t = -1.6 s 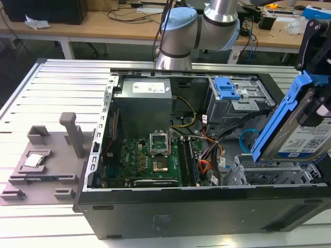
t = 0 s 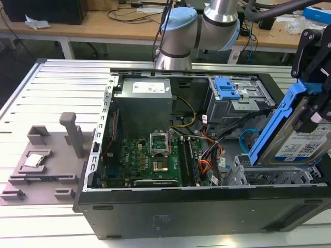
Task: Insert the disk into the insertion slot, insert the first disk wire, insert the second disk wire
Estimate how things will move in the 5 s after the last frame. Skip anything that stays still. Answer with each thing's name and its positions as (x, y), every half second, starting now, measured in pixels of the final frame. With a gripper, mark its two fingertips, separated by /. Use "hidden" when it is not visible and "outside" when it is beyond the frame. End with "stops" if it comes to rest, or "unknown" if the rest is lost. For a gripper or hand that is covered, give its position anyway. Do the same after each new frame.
hard drive in blue caddy: (304, 128) (302, 129) (301, 130) (298, 128) (295, 128) (292, 130) (291, 132) (290, 133) (290, 134) stops
gripper: (293, 111)/(303, 124) (292, 113)/(302, 126) (291, 113)/(300, 127) (288, 112)/(297, 125) (284, 112)/(292, 124) (282, 114)/(290, 127) (280, 116)/(288, 128) (278, 119)/(286, 131) (278, 119)/(285, 132) stops

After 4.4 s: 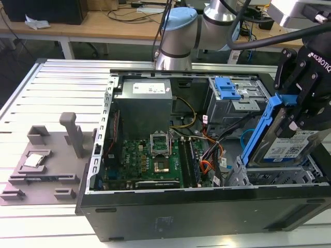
hard drive in blue caddy: (289, 134) (288, 135) (285, 138) (281, 143) (278, 146) (277, 147) (269, 163) (264, 173) stops
gripper: (277, 118)/(285, 130) (276, 118)/(283, 130) (273, 122)/(280, 134) (269, 128)/(276, 140) (266, 132)/(273, 144) (266, 133)/(272, 145) (265, 131)/(273, 147) (266, 135)/(271, 144) (268, 139)/(269, 139) (269, 139)/(269, 140) (276, 137)/(276, 137)

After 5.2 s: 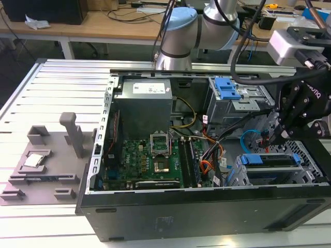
gripper: (278, 136)/(278, 136) (282, 134)/(282, 135) (281, 137)/(281, 137) (280, 139)/(280, 140) (280, 139)/(280, 140) (280, 139)/(280, 140) (277, 135)/(282, 144) (275, 129)/(279, 137) (276, 132)/(280, 140) (277, 135)/(279, 138) (277, 135)/(278, 138)

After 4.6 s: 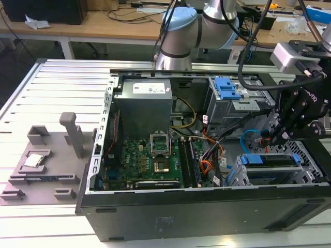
red and orange power cable with black connector: (266, 144) (266, 144) (268, 145) (271, 145) (273, 148) (275, 151) (274, 152) (274, 152) (273, 150) stops
gripper: (277, 135)/(279, 138) (277, 135)/(278, 138) (281, 135)/(283, 138) (284, 139)/(286, 142) (287, 144)/(289, 148) (289, 148)/(291, 151) (288, 150)/(290, 154) (286, 152)/(288, 155) (284, 147)/(286, 151) (282, 145)/(284, 149) (282, 146)/(283, 149)

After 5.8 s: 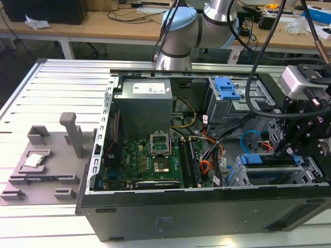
gripper: (281, 147)/(283, 151) (281, 148)/(283, 151) (280, 147)/(283, 153) (283, 143)/(286, 149) (288, 137)/(290, 140) (291, 136)/(291, 136) (291, 136)/(291, 136) (291, 136)/(291, 136) (291, 135)/(291, 136) (290, 135)/(290, 136) (284, 136)/(284, 136)

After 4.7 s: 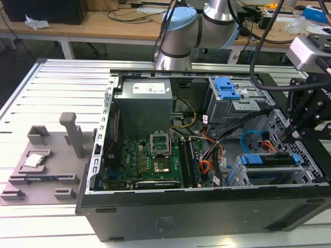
gripper: (287, 136)/(287, 136) (284, 136)/(284, 136) (283, 136)/(284, 136) (280, 130)/(287, 141) (281, 130)/(287, 141) (281, 127)/(288, 139) (275, 127)/(281, 139) (266, 127)/(272, 139) (262, 123)/(268, 134) (260, 121)/(267, 132) (259, 124)/(267, 134)

